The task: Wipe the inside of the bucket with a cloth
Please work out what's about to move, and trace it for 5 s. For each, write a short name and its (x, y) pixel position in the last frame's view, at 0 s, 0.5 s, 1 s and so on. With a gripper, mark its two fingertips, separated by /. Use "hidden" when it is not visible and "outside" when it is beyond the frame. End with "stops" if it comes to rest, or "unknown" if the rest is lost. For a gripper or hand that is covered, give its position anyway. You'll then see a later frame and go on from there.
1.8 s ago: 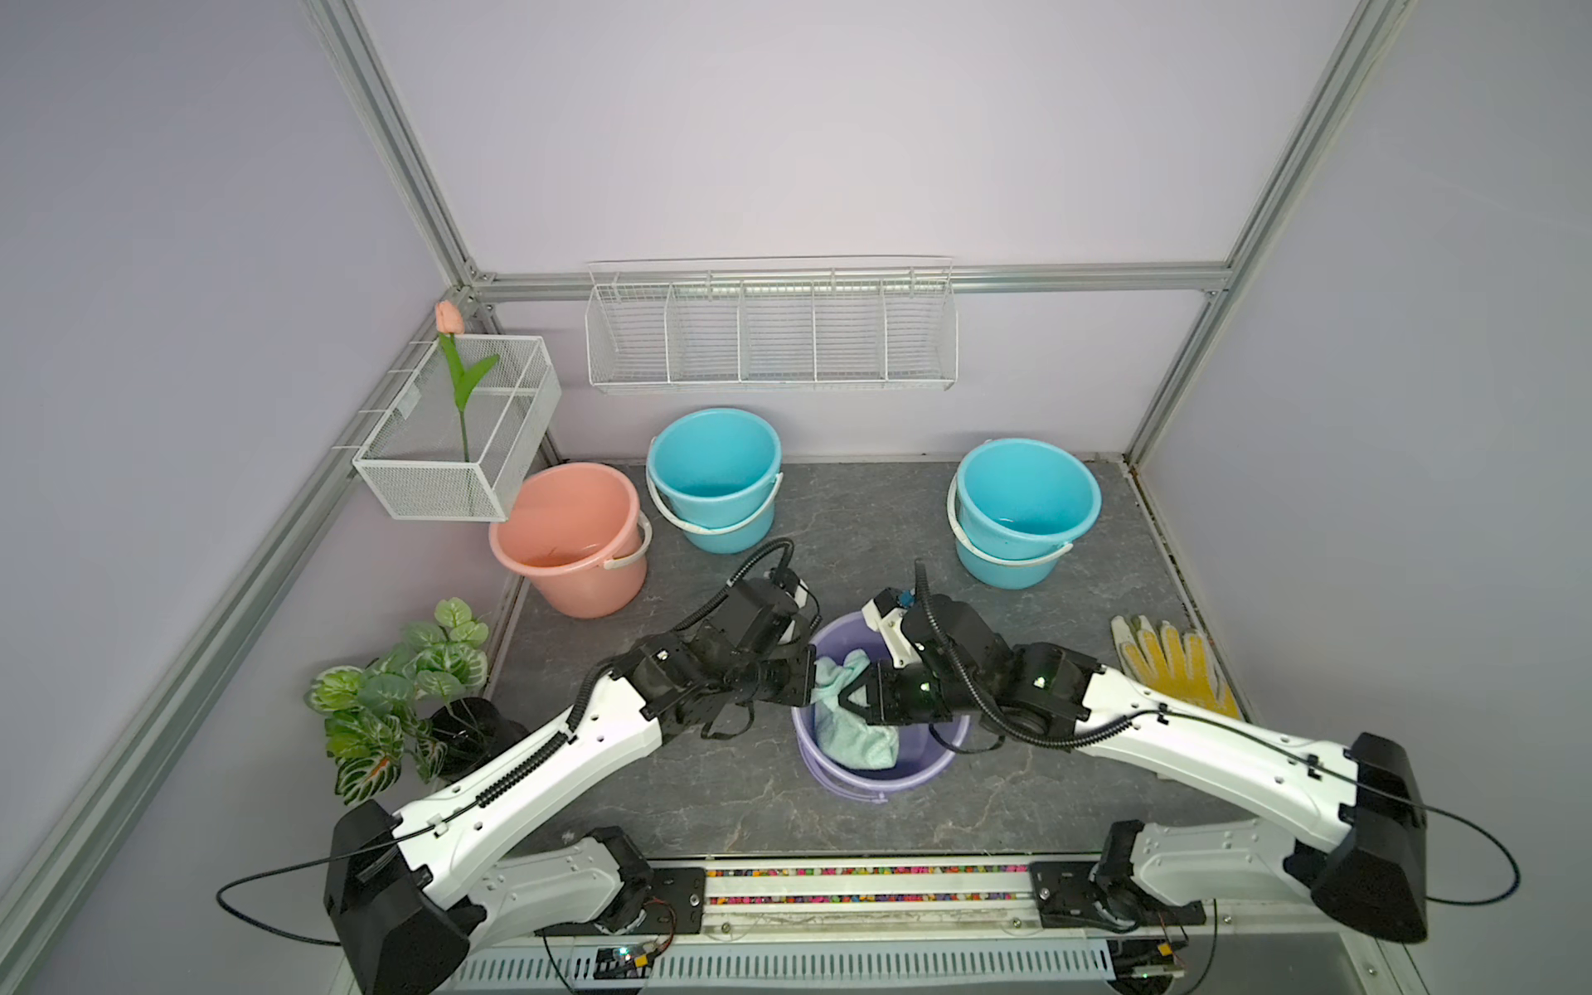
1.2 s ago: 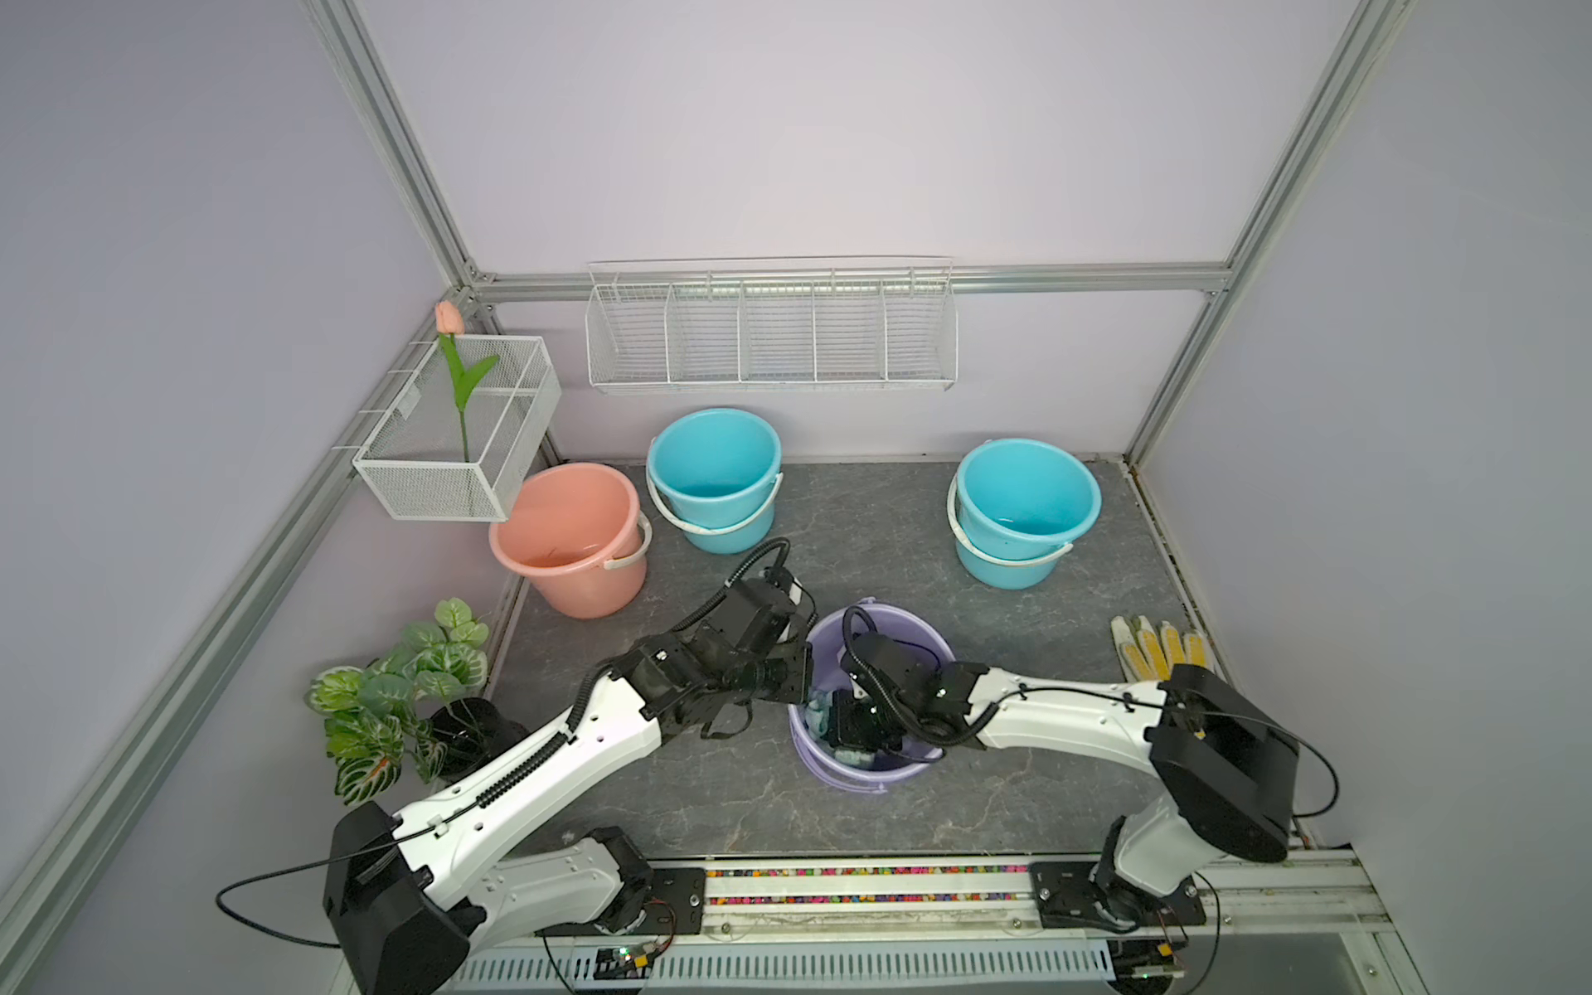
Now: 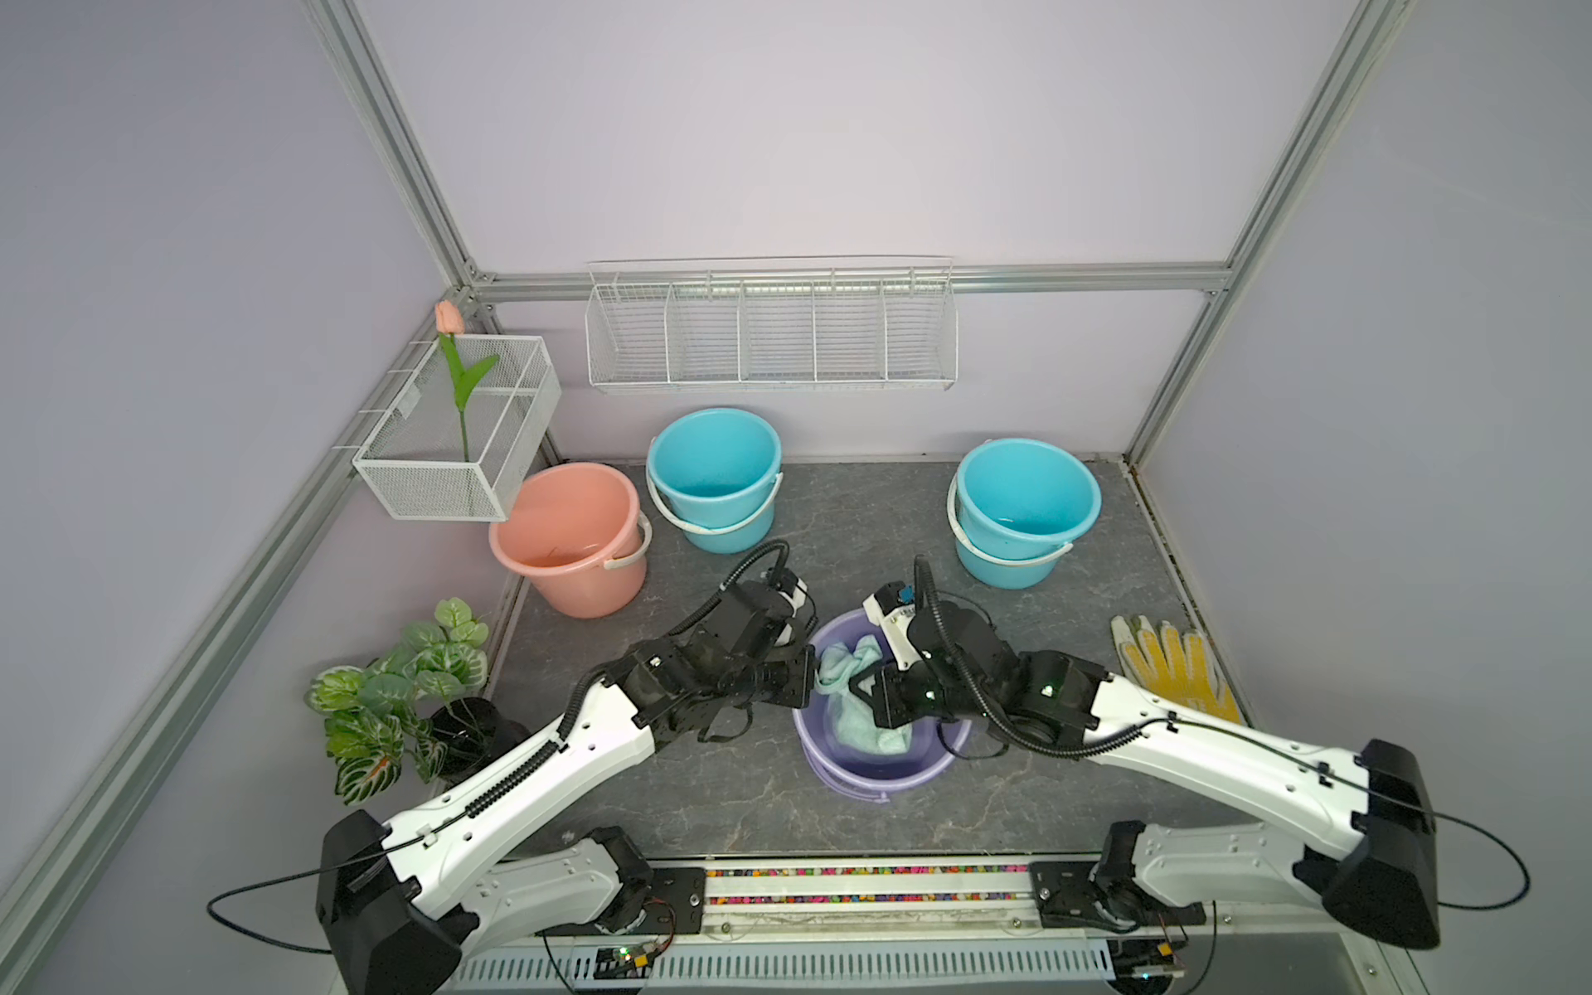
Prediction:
purple bucket: (878, 706) (878, 731) (873, 731) stops
mint green cloth: (863, 696) (846, 657) (833, 714) (821, 737) (814, 739) (825, 723) (850, 689) (878, 674) (887, 672) (890, 662) (885, 658)
robot's left gripper: (812, 667)/(817, 668) (812, 682)/(816, 683) (811, 686)/(816, 688) (804, 690)/(809, 692) (792, 691)/(797, 693) (797, 689)/(802, 691) (800, 684)/(805, 686) (800, 676)/(804, 677) (803, 672)/(808, 674) (801, 680)/(806, 681) (798, 686)/(803, 688)
robot's right gripper: (850, 683)/(853, 682) (857, 657)/(858, 652) (832, 698)/(830, 695) (825, 722)/(823, 719) (815, 724)/(812, 721) (829, 721)/(826, 718) (858, 688)/(855, 685) (881, 676)/(878, 673) (884, 677)/(881, 675) (889, 663)/(886, 661) (877, 661)/(874, 658)

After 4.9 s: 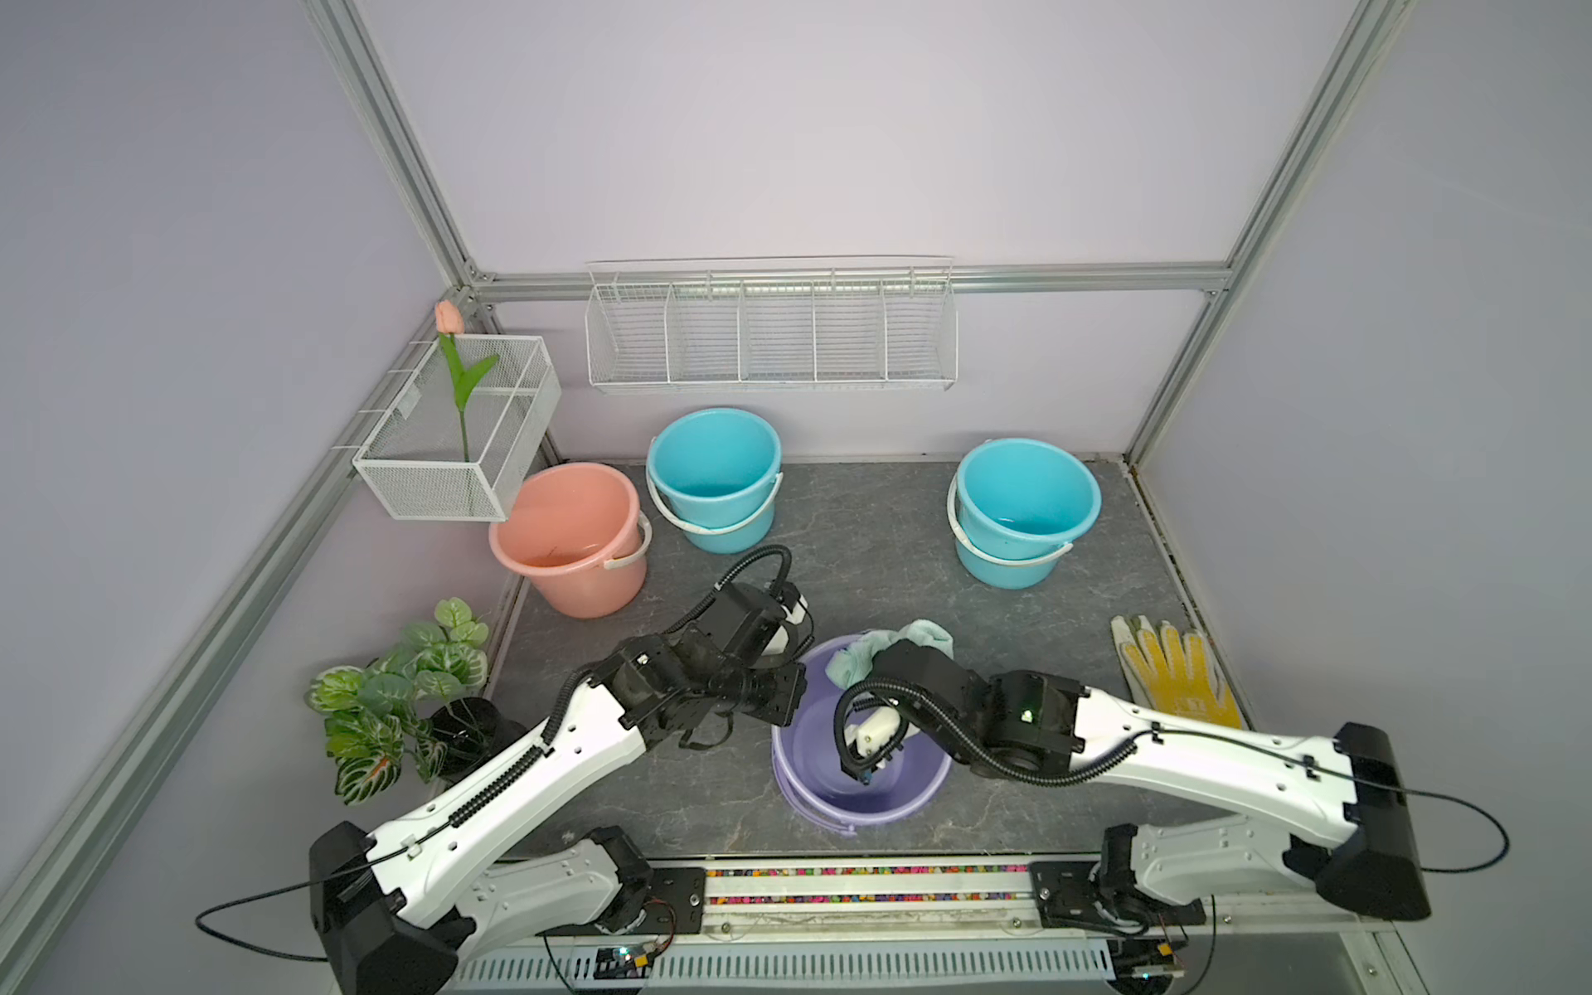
mint green cloth: (888, 654) (873, 674) (857, 694) (850, 714) (856, 731) (849, 741) (845, 749) (838, 756) (833, 759) (843, 746) (866, 752)
robot's right gripper: (881, 658)/(878, 655) (855, 692)/(852, 690) (850, 712)/(847, 709) (886, 680)/(883, 676) (900, 704)/(897, 700) (867, 719)/(865, 715) (863, 715)/(861, 711) (858, 716)/(856, 712) (856, 735)/(855, 731) (862, 720)/(861, 715) (904, 703)/(905, 699)

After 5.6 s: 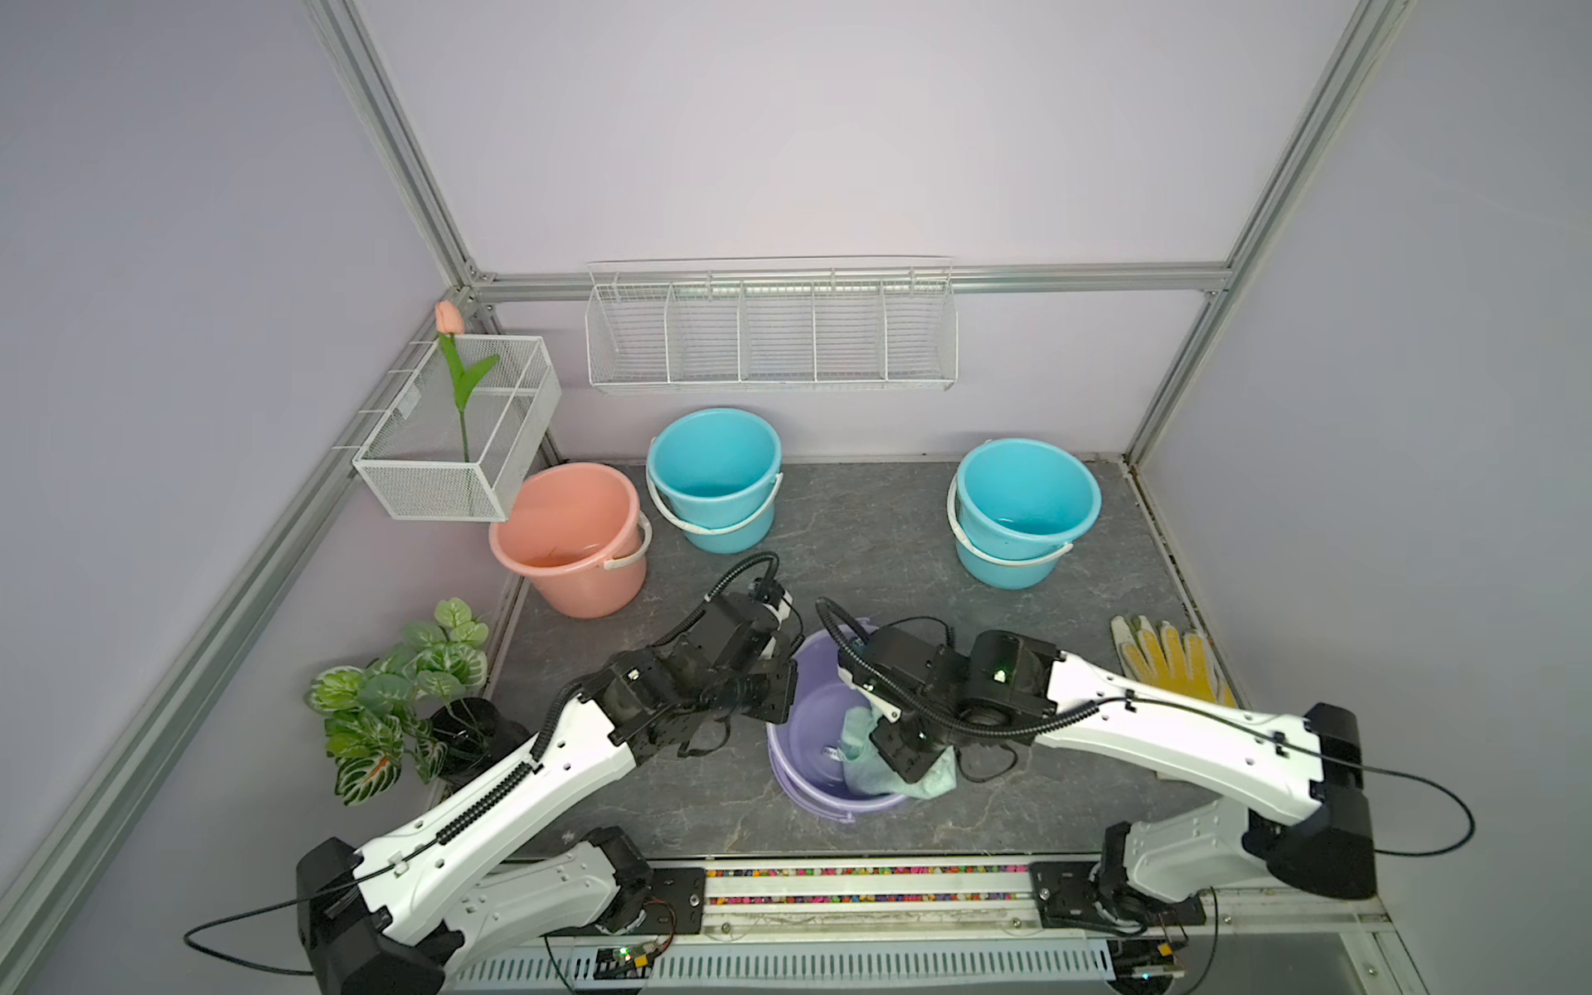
purple bucket: (853, 721) (858, 716) (856, 715) (860, 712) (858, 708) (856, 704) (863, 700) (871, 696) (876, 698) (877, 700) (875, 661)
mint green cloth: (893, 759) (853, 756) (843, 750) (848, 747) (841, 743) (833, 739) (862, 708) (891, 678) (912, 694) (890, 725) (906, 642)
robot's left gripper: (788, 676)/(794, 677) (793, 675)/(798, 676) (786, 677)/(791, 678) (795, 669)/(800, 670) (797, 668)/(802, 668) (790, 669)/(795, 669) (800, 664)/(805, 665) (803, 660)/(808, 661) (804, 664)/(808, 665) (806, 666)/(811, 667) (809, 649)/(814, 649)
robot's right gripper: (889, 742)/(891, 739) (863, 758)/(866, 756) (851, 766)/(855, 764) (853, 739)/(856, 738) (806, 749)/(809, 748) (814, 746)/(818, 745) (808, 681)/(811, 678) (862, 615)/(865, 612) (938, 668)/(940, 664) (857, 731)/(858, 727) (871, 610)/(875, 607)

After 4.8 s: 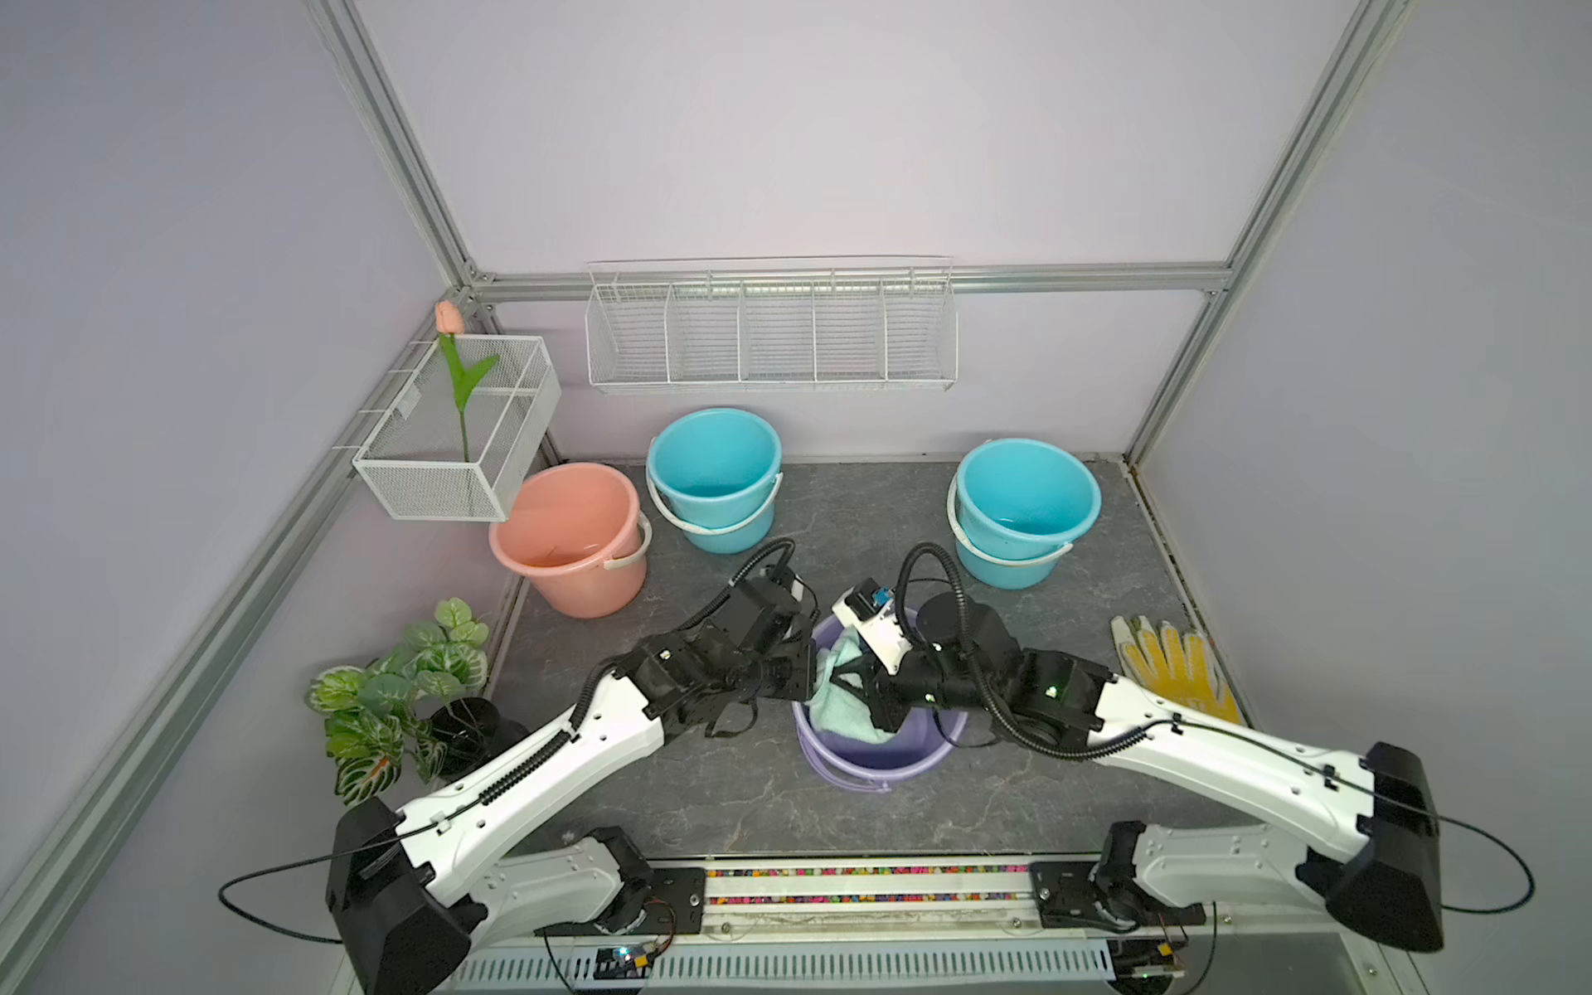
purple bucket: (878, 694) (871, 612) (864, 537) (879, 485) stops
turquoise bucket: (716, 478) (716, 478) (716, 478) (716, 478) (716, 478) (716, 478) (716, 478) (718, 481) (727, 497) (735, 513) (794, 567)
mint green cloth: (848, 694) (992, 565) (1051, 567) (1062, 567) (1055, 568) (1046, 569) (1036, 572) (1027, 575) (1027, 575) (1027, 575) (1007, 583)
robot's left gripper: (809, 662)/(814, 663) (802, 596)/(807, 595) (806, 519)/(810, 517) (823, 477)/(827, 475) (834, 483)/(845, 476) (820, 475)/(841, 462) (708, 480)/(732, 462) (674, 514)/(700, 490) (679, 513)/(694, 499) (685, 520)/(690, 515) (708, 570)/(714, 567)
robot's right gripper: (828, 672)/(830, 670) (997, 541)/(1002, 540) (1066, 551)/(1071, 551) (1065, 554)/(1070, 553) (1062, 554)/(1066, 553) (1052, 554)/(1057, 553) (1035, 553)/(1040, 552) (1031, 554)/(1035, 552) (1034, 553)/(1039, 552) (1036, 554)/(1040, 553) (1019, 560)/(1023, 558)

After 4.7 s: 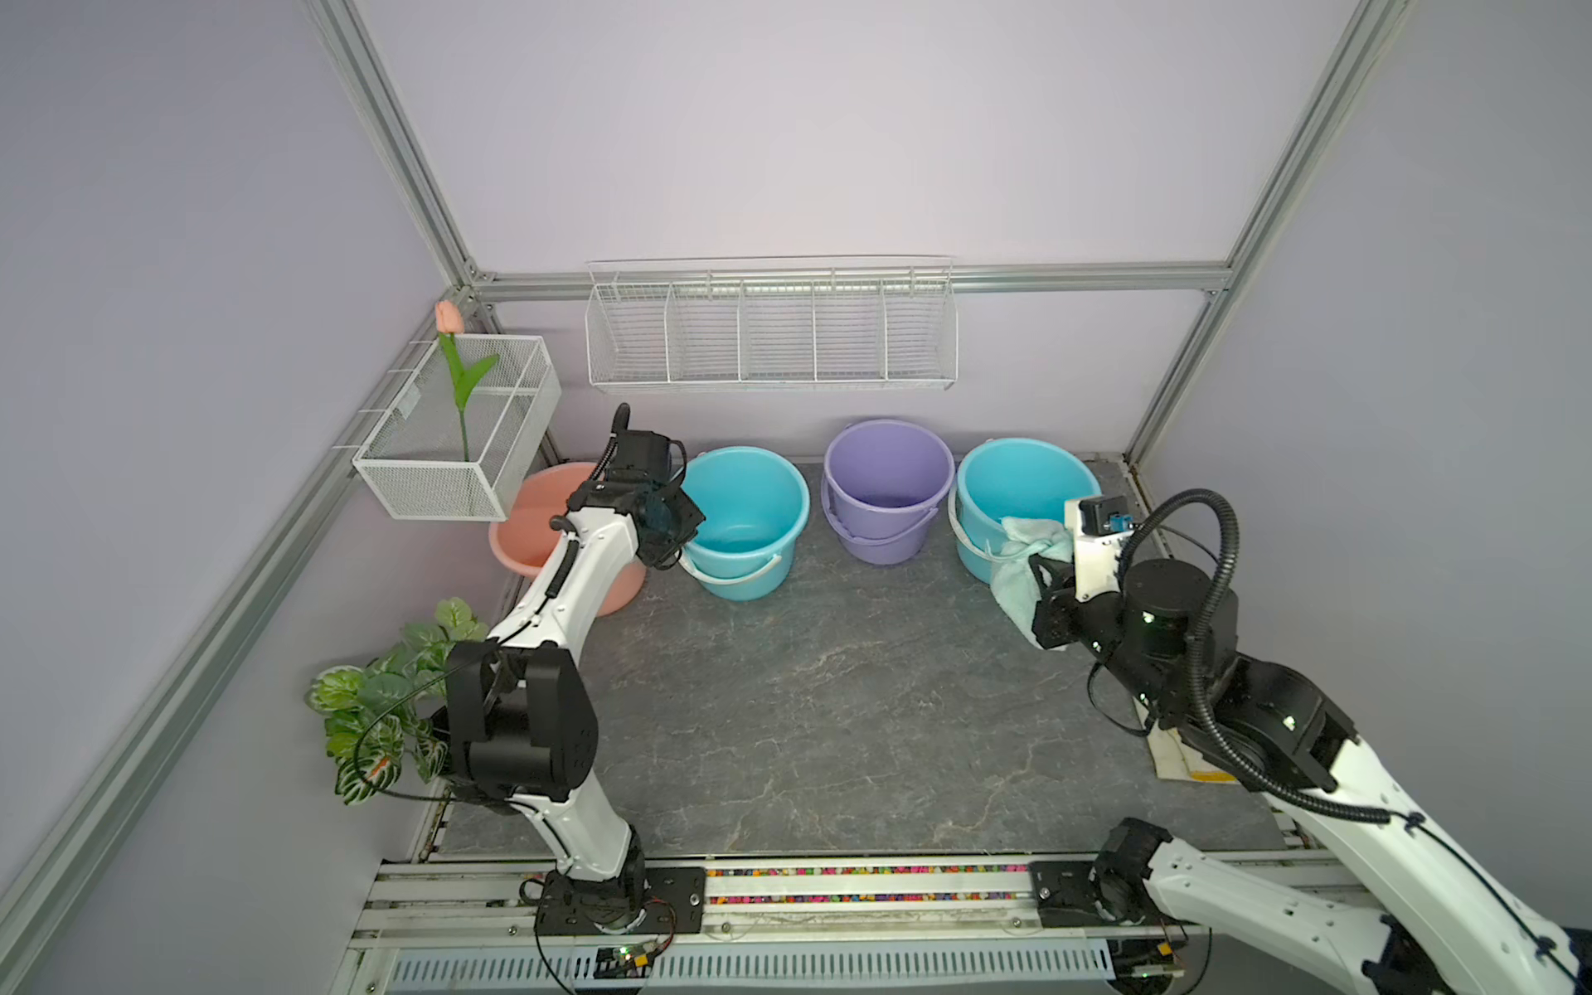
turquoise bucket: (739, 520) (830, 599) (908, 658) (923, 673) (919, 686) (909, 709) (901, 714) (895, 709) stops
mint green cloth: (1027, 575) (994, 589) (942, 612) (913, 654) (897, 687) (887, 701) (871, 697) (861, 692) (895, 749) (858, 749) (858, 704)
robot's left gripper: (684, 536)/(689, 532) (749, 597)/(756, 595) (842, 649)/(848, 648) (850, 655)/(857, 654) (842, 668)/(849, 668) (828, 691)/(835, 691) (827, 693)/(834, 694) (819, 685)/(826, 685) stops
robot's right gripper: (1032, 555)/(1036, 554) (1000, 566)/(1004, 565) (935, 589)/(939, 587) (914, 658)/(917, 654) (886, 687)/(886, 683) (884, 700)/(883, 696) (859, 708)/(857, 704) (872, 690)/(870, 687) (895, 741)/(892, 737) (848, 744)/(846, 739) (863, 686)/(862, 682)

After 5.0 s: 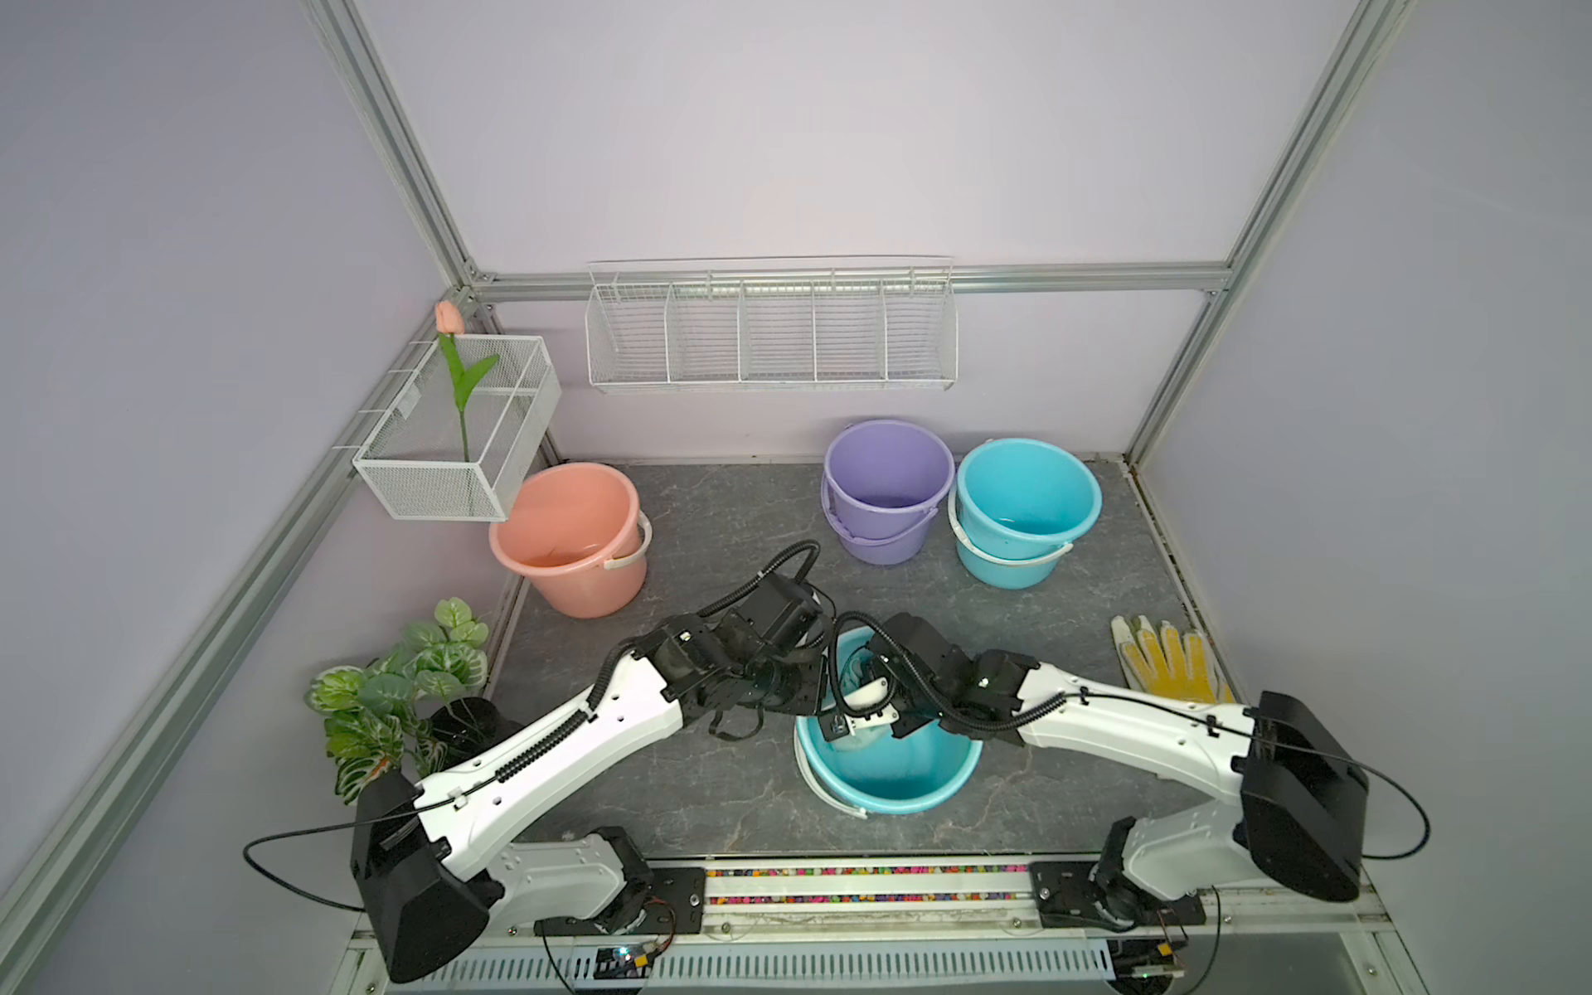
mint green cloth: (858, 704) (891, 764) (848, 756) (858, 736) (876, 757) (881, 772) (842, 760) (841, 729) (853, 695) (876, 687) (905, 697)
robot's right gripper: (864, 686)/(862, 682) (883, 747)/(880, 743) (824, 739)/(822, 735) (855, 699)/(853, 695) (898, 723)/(895, 719) (865, 776)/(862, 772) (804, 743)/(803, 739) (828, 691)/(828, 687) (850, 680)/(848, 677) (865, 665)/(863, 662) (917, 680)/(915, 677)

